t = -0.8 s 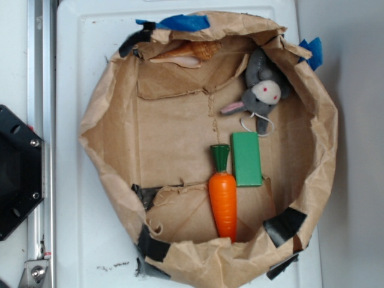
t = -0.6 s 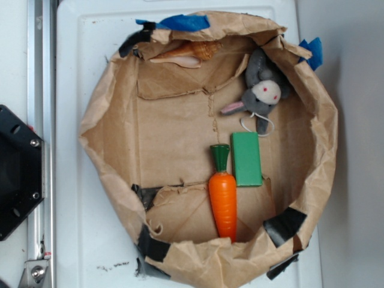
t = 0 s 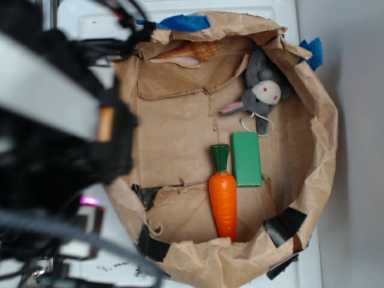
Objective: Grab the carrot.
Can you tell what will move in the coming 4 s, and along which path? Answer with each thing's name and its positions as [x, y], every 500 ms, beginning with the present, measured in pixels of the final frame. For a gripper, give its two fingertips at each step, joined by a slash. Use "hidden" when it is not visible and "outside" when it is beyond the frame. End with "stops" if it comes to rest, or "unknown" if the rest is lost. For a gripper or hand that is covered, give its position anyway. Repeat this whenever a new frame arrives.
orange toy carrot: [223, 193] [223, 193] [223, 193] [223, 193] [223, 193] [225, 202] [209, 211] [211, 186] [214, 134]
green rectangular block: [247, 159] [247, 159] [247, 159] [247, 159] hidden hidden [242, 140] hidden [239, 133]
black robot gripper: [75, 165]/[87, 102] [122, 156]/[155, 109] [163, 141]/[206, 106] [195, 126]/[233, 95] [204, 167]/[240, 141] [207, 193]/[239, 175] [191, 203]/[216, 192] [191, 177]/[214, 163] [188, 131]/[206, 110]

